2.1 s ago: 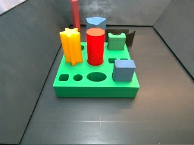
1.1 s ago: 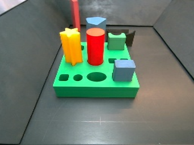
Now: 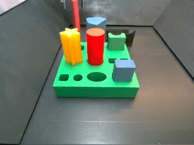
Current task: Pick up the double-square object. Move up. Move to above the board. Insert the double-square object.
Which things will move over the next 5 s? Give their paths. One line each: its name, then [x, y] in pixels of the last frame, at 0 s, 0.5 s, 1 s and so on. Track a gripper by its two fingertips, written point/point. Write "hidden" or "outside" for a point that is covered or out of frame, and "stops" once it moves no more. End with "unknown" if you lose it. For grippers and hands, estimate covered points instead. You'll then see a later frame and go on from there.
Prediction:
red double-square peg: [76, 15] [75, 15] [74, 14] [74, 13] [74, 8] [71, 4] [69, 2] hidden [68, 1] [71, 2] [76, 4]
gripper: [82, 8]/[67, 8] [78, 8]/[71, 9] [77, 8]/[70, 8] [77, 7]/[71, 7] outside outside outside outside outside outside outside

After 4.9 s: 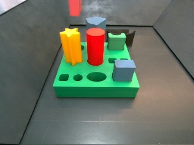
red double-square peg: [75, 4] [83, 7] [93, 6] [103, 6] [111, 7] [117, 8] [123, 9] [123, 15] [121, 20] [121, 26] [122, 31]
gripper: outside outside outside outside outside outside outside [132, 0]/outside [126, 12]/[124, 7] [132, 28]/[130, 23] [135, 33]/[132, 28]

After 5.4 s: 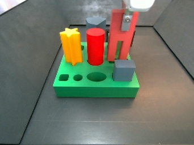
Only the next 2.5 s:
red double-square peg: [122, 35] [123, 35] [124, 35] [123, 37] [125, 37] [123, 39]
gripper: [126, 31]/[123, 26] [123, 31]/[121, 25] [128, 31]/[126, 26] [127, 32]/[124, 27] [130, 33]/[127, 27] [127, 36]/[124, 30]

